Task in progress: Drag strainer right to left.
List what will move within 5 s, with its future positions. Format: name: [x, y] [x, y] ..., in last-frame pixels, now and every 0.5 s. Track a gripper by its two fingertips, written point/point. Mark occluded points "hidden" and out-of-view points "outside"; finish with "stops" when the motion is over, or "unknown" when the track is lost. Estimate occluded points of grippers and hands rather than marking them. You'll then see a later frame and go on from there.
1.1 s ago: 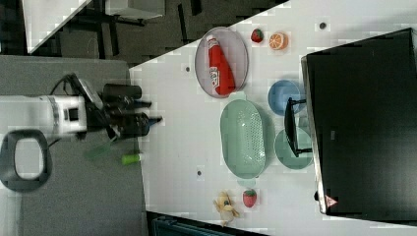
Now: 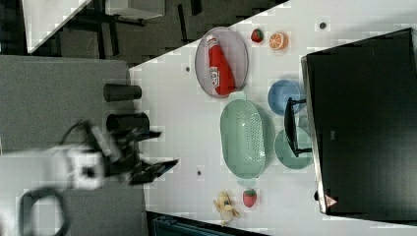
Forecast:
green oval strainer: [243, 139] [243, 139] [243, 139] [243, 139] [239, 138] [234, 137] [214, 141] [204, 141] [196, 141] [189, 142] [182, 143]
black robot gripper: [161, 134]/[178, 161] [201, 127]/[212, 154] [235, 122]/[240, 149] [250, 127]/[253, 153] [244, 127]/[246, 152] [236, 127]/[238, 151] [216, 131]/[218, 153] [204, 132]/[207, 153] [196, 132]/[198, 153] [188, 132]/[190, 153] [182, 133]/[184, 154]

